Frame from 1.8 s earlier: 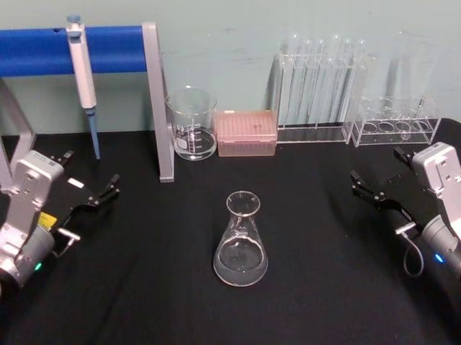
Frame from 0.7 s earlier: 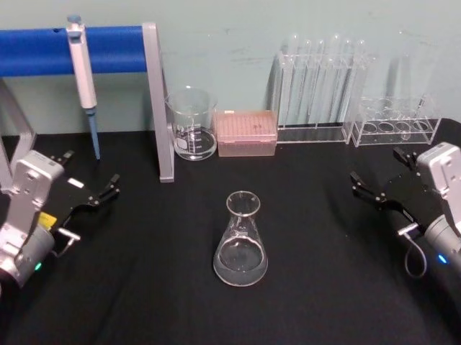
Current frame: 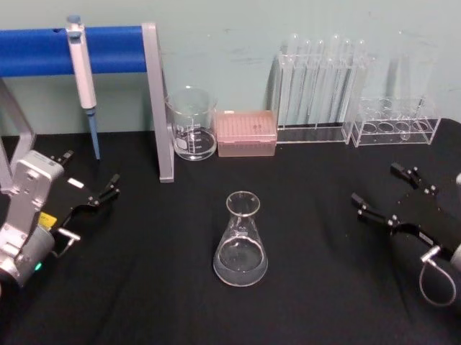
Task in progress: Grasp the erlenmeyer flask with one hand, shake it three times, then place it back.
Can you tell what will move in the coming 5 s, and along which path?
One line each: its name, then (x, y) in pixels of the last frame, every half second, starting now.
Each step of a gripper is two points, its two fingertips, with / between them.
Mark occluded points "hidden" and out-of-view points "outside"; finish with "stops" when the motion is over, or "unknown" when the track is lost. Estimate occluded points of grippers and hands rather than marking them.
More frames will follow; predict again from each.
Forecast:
robot's right gripper: (358, 199)/(396, 170) (328, 219)/(361, 183) (286, 232)/(312, 191) (266, 232)/(290, 191) (252, 234)/(274, 194) (240, 236)/(260, 196) (233, 234)/(253, 196) (229, 232)/(249, 194) stops

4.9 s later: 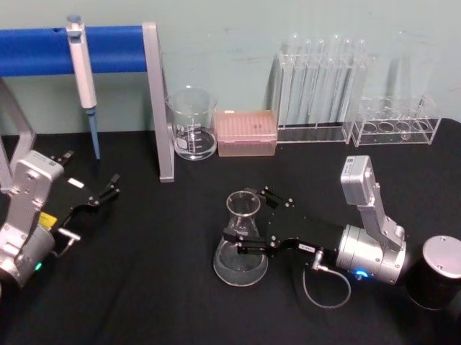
glass erlenmeyer flask: (241, 243) (241, 243) (241, 242) (242, 241) (246, 225) (255, 187) (265, 148) (255, 145) (241, 150) (190, 171) (235, 153)
robot's right gripper: (228, 232)/(248, 194) (229, 229)/(246, 196) (233, 221)/(242, 203) (233, 221)/(242, 203) (235, 216)/(245, 198) (245, 173)/(257, 157) (261, 118)/(276, 102) (264, 114)/(279, 99) (235, 125)/(249, 110) (184, 146)/(196, 127) (225, 123)/(240, 108)

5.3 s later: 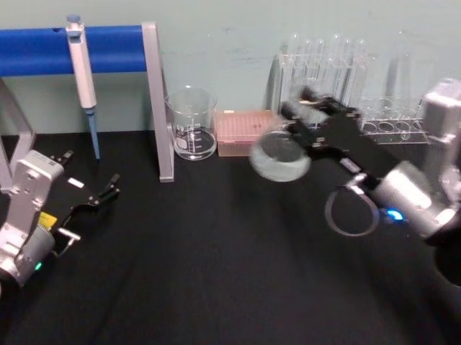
glass erlenmeyer flask: (287, 134) (345, 133) (282, 145) (221, 163) (233, 159) (292, 146) (352, 133) (314, 143) (277, 152) (239, 162) (240, 179)
robot's right gripper: (291, 106)/(309, 94) (347, 103)/(367, 94) (273, 117)/(290, 105) (208, 140)/(222, 124) (234, 126)/(250, 112) (343, 103)/(363, 93) (354, 104)/(374, 95) (287, 115)/(304, 103) (240, 131)/(255, 117) (235, 135)/(250, 120) (232, 154)/(245, 139)

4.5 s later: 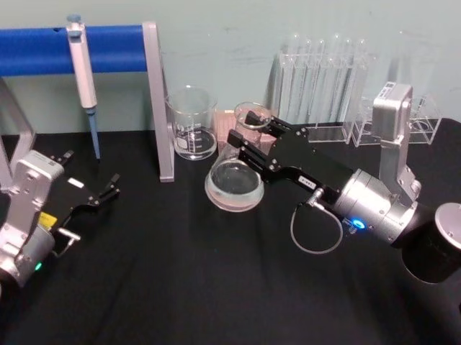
glass erlenmeyer flask: (239, 162) (240, 179) (241, 197) (242, 215) (242, 221) (241, 227) (243, 229) stops
robot's right gripper: (235, 135)/(250, 120) (232, 154)/(245, 139) (234, 179)/(246, 164) (233, 191)/(245, 177) (233, 198)/(244, 183) (233, 204)/(244, 190) (233, 207)/(244, 192) (232, 208)/(243, 194) (232, 209)/(244, 194) (230, 213)/(246, 193) (227, 218)/(251, 187)

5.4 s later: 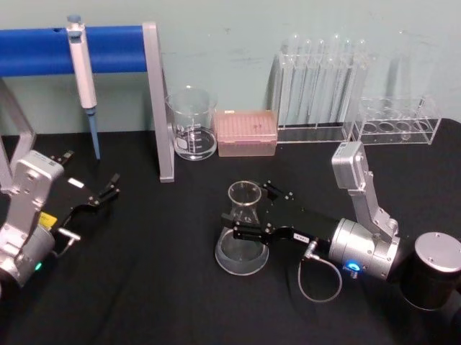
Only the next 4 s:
robot's right gripper: (227, 218)/(251, 187) (226, 219)/(251, 187) (235, 227)/(259, 194) (268, 218)/(295, 187) (303, 145)/(341, 124) (321, 152)/(362, 140) (318, 177)/(357, 166) stops

